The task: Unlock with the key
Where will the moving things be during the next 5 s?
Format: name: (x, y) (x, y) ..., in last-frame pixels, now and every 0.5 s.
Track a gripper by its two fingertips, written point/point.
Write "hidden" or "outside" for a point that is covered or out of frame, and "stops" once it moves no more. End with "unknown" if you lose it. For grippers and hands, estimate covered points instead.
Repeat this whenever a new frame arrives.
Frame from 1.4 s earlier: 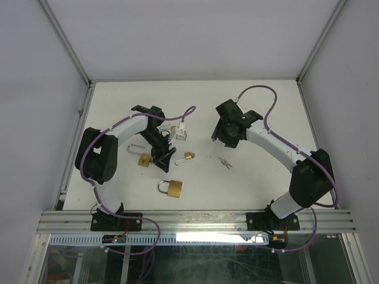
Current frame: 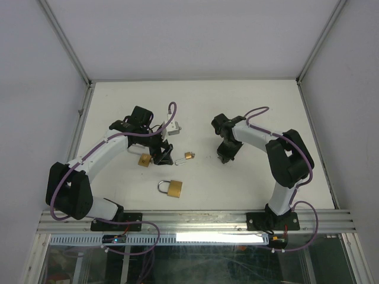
small bunch of silver keys: (223, 160) (207, 144) (191, 127) (184, 120) (184, 118) (191, 112) (197, 106) stops
robot's left gripper: (169, 148)/(173, 163) (173, 141)/(176, 156) (181, 130)/(183, 143) (183, 128)/(184, 136) (183, 120)/(184, 126) (181, 117)/(184, 127) (185, 117)/(188, 123) (196, 110)/(198, 114) (201, 111)/(202, 113) stops
robot's right gripper: (224, 162)/(225, 162) (213, 146)/(213, 146) (189, 119)/(189, 119) (184, 117)/(184, 117) (184, 118)/(184, 118) (184, 112)/(184, 112) (200, 102)/(200, 102) stops

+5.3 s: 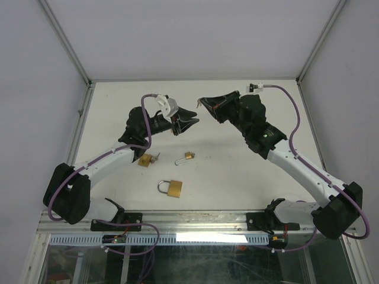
robot's left gripper: (197, 114)/(199, 119) (197, 105)/(200, 111) (198, 103)/(201, 107) (199, 105)/(201, 109) (203, 109)/(204, 112) (203, 106)/(204, 109) (204, 108)/(204, 108) (203, 107)/(203, 109) (199, 105)/(201, 111) (202, 104)/(204, 110) (203, 104)/(205, 109)

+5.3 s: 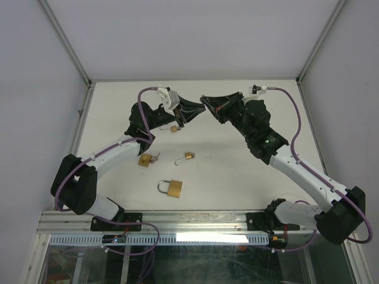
small bunch of silver keys: (203, 101) (203, 99) (203, 99) (204, 100) (200, 117) (187, 137) (182, 146) stops
robot's left gripper: (205, 106)/(206, 108) (204, 101)/(206, 105) (205, 100)/(207, 103) (206, 101)/(206, 101) (201, 114)/(201, 115) (185, 140)/(185, 140) (178, 148)/(178, 149) (178, 148)/(178, 148) (178, 149)/(178, 149) (179, 147)/(179, 148) (180, 146)/(180, 146)
robot's right gripper: (204, 98)/(204, 98) (204, 97)/(204, 97) (204, 97)/(204, 97) (205, 97)/(205, 97) (224, 101)/(232, 110) (206, 124)/(214, 113) (180, 150)/(181, 136) (179, 147)/(180, 140) (179, 143)/(179, 143) (180, 148)/(181, 142) (181, 149)/(182, 141)

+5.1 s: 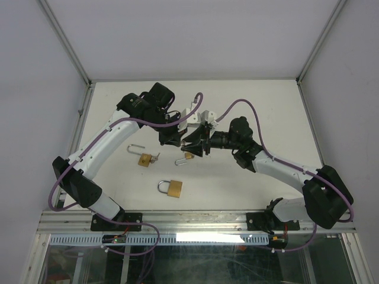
small bunch of silver keys: (182, 144) (182, 145) (186, 143) (190, 139) (191, 136) (193, 132) (189, 136) (188, 138) (187, 137) (188, 135) (190, 133)
robot's left gripper: (180, 146)/(180, 146) (180, 146)/(180, 146) (177, 138)/(178, 152) (186, 133)/(186, 141) (189, 136)/(189, 137) (187, 132)/(187, 133) (181, 135)/(181, 136) (181, 136)/(181, 137) (183, 137)/(183, 137) (186, 134)/(186, 135) (187, 135)/(188, 135)
robot's right gripper: (180, 148)/(182, 140) (181, 144)/(181, 143) (185, 140)/(185, 139) (190, 137)/(190, 137) (191, 134)/(191, 134) (193, 145)/(198, 126) (189, 141)/(191, 131) (185, 137)/(186, 131) (185, 136)/(186, 133) (186, 139)/(187, 132) (187, 139)/(189, 127)

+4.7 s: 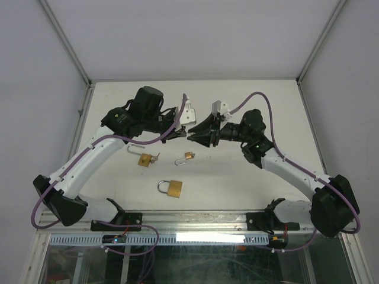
small bunch of silver keys: (189, 134) (191, 133) (192, 134) (191, 136) (192, 136) (205, 141) (209, 147) (211, 151) (212, 152) (210, 146) (206, 138)
large brass padlock: (171, 188) (171, 188) (171, 188) (171, 188) (171, 188) (171, 188) (171, 188) hidden hidden hidden (186, 130)
robot's left gripper: (186, 135)/(186, 136) (188, 135)/(188, 136) (188, 134)/(188, 134) (188, 135)/(188, 135) (186, 127)/(189, 147) (176, 160)/(172, 183) (177, 177)/(171, 197) (179, 179)/(174, 198) (179, 182)/(175, 195) (184, 157)/(185, 172) (186, 122)/(192, 137)
robot's right gripper: (187, 137)/(188, 131) (188, 137)/(189, 128) (189, 137)/(190, 130) (189, 134)/(189, 133) (190, 133)/(191, 133) (202, 138)/(203, 138) (207, 147)/(207, 146) (209, 148)/(209, 148) (209, 150)/(209, 149) (213, 139)/(213, 139) (204, 135)/(204, 135)

